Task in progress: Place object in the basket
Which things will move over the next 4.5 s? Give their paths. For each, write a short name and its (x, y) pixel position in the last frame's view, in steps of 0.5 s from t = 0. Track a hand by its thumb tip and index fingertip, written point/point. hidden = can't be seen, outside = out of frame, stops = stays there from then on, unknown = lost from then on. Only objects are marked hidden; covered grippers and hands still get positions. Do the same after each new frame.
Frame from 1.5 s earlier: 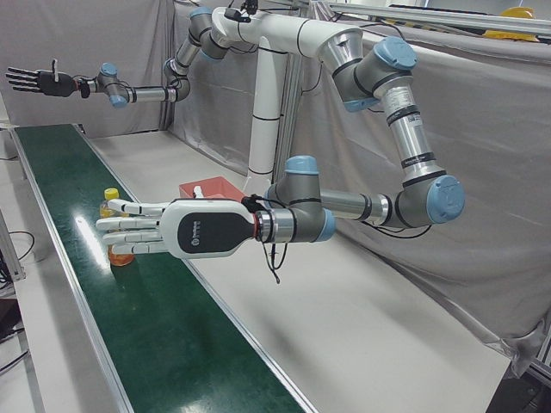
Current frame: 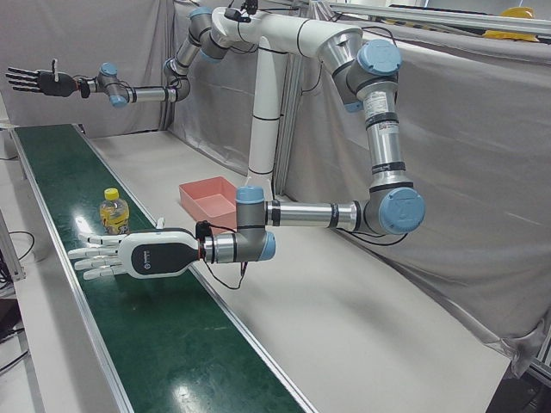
drink bottle with yellow cap: (116, 229) (116, 228) (116, 227) (121, 218) (135, 205) (167, 187) (199, 169) (213, 169) (211, 181) (208, 192)
right robot hand: (162, 219)/(80, 236) (149, 212)/(79, 228) (137, 204)/(77, 220) (136, 198)/(92, 206) (145, 190)/(117, 190) (175, 174)/(152, 175) (205, 158)/(188, 160) (218, 159)/(202, 160) (230, 159)/(198, 164) (239, 157)/(194, 168)

